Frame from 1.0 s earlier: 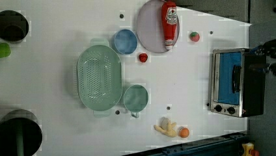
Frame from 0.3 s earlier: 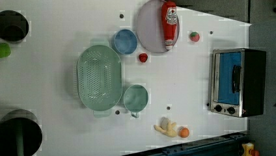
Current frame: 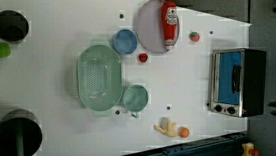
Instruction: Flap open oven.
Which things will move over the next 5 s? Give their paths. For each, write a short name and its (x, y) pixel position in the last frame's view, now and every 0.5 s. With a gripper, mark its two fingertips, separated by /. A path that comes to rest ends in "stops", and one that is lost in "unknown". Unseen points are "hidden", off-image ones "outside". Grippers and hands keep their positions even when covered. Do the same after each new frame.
blue oven door with black handle: (229, 78) (229, 78) (229, 78) (229, 78) (229, 78) (229, 78) (228, 78) (222, 78) (212, 77) (206, 77) (206, 77)
robot gripper: (271, 112)/(271, 114) (256, 96)/(256, 98) (257, 85)/(257, 87) (247, 82)/(247, 84) (239, 81)/(239, 83) (237, 82)/(237, 84) (235, 82)/(235, 83) (223, 80)/(223, 82) (207, 79)/(207, 81) (198, 78)/(198, 80) (198, 71)/(198, 73)

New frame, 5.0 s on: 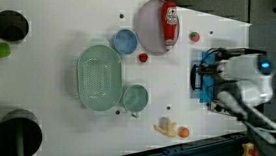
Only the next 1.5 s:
robot gripper: (198, 70)/(198, 72) (247, 64)/(247, 67) (273, 74)/(273, 76) (265, 76)/(265, 78)

